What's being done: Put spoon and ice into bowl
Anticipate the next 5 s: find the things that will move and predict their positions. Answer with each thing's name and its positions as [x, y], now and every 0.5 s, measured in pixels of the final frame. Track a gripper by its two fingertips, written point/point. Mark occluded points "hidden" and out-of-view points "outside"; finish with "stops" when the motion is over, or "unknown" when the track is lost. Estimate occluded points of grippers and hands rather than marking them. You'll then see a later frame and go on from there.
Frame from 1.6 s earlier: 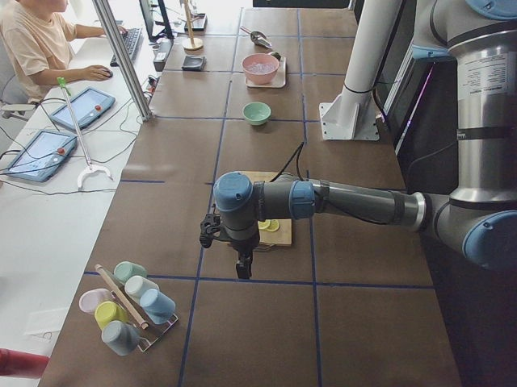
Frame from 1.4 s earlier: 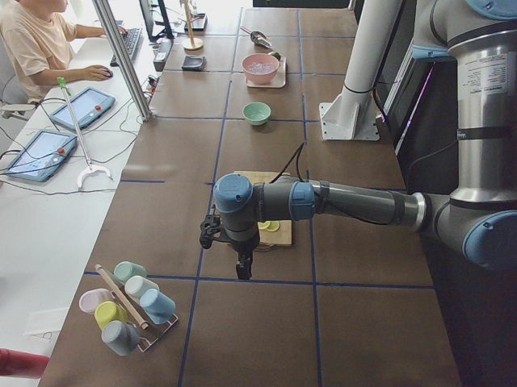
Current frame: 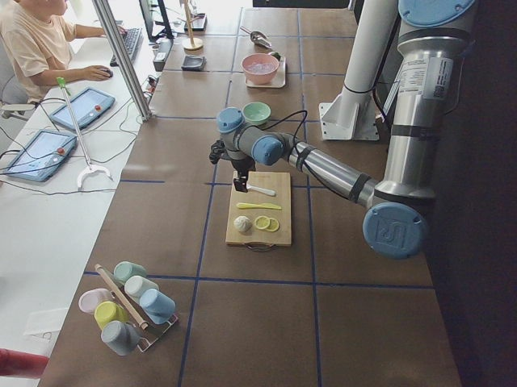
white spoon: [258, 189] [258, 189] [258, 189] [258, 189] [258, 189] [258, 189] [256, 169] [262, 134] [266, 117] stops
robot's left gripper: [249, 187]/[257, 170] [247, 193]/[256, 177] [248, 196]/[256, 181] [250, 195]/[258, 182] [253, 193]/[256, 186] [254, 191]/[255, 189] [254, 176]/[255, 174] [261, 137]/[262, 134] [265, 113]/[265, 110] [263, 110]/[264, 108] [261, 113]/[262, 106]

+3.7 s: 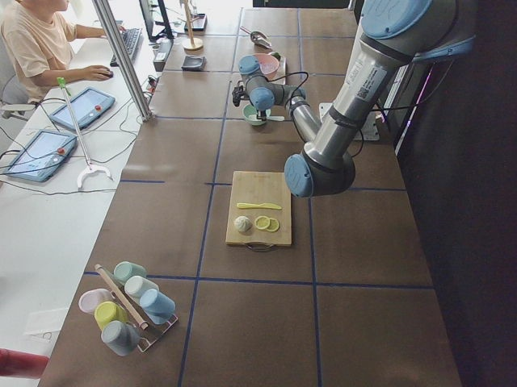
robot's left gripper: [265, 122]/[265, 119] [265, 111]/[265, 109] [263, 111]/[263, 108] [260, 113]/[261, 102] [258, 117]/[260, 103] [255, 137]/[258, 122] [256, 165]/[262, 148] [256, 170]/[262, 152] stops
robot's right gripper: [267, 8]/[267, 3] [268, 8]/[267, 3] [268, 8]/[267, 3] [267, 8]/[266, 3] [264, 14]/[264, 9] [259, 35]/[261, 31] [258, 56]/[261, 49] [257, 67]/[260, 58] [258, 71]/[261, 62] [259, 72]/[261, 65] [259, 70]/[260, 68]

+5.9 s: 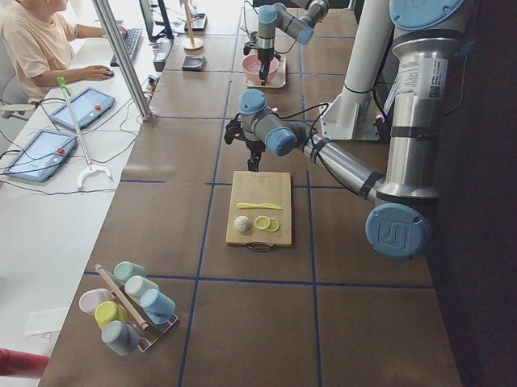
clear ice cube: [263, 83] hidden hidden hidden hidden hidden hidden [254, 115] stops
robot's left gripper: [256, 171]/[262, 153] [256, 172]/[262, 154] [256, 171]/[262, 152] [256, 171]/[262, 152] [255, 174]/[262, 155] [245, 195]/[255, 176] [228, 237]/[241, 214] [231, 258]/[241, 231] [240, 263]/[246, 235] [239, 273]/[245, 244] [241, 275]/[247, 247]
robot's right gripper: [262, 88]/[264, 86] [256, 104]/[257, 102] [255, 109]/[256, 108] [253, 111]/[258, 105] [247, 81]/[254, 76] [252, 39]/[256, 35] [263, 17]/[262, 12] [271, 5]/outside stops

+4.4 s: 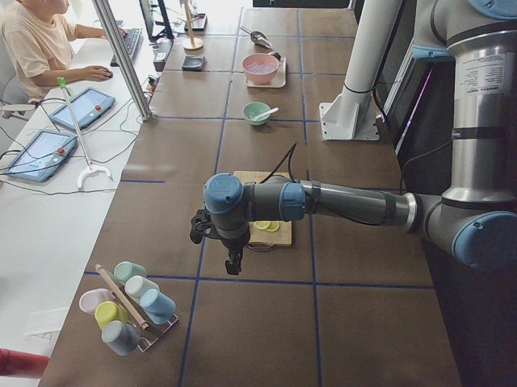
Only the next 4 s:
robot's left gripper: [238, 271]/[245, 243] [241, 275]/[247, 247] [241, 279]/[247, 250] [242, 272]/[249, 243] [243, 273]/[250, 244] [245, 283]/[251, 255] [244, 278]/[250, 250] [245, 274]/[252, 246] [242, 270]/[249, 242]

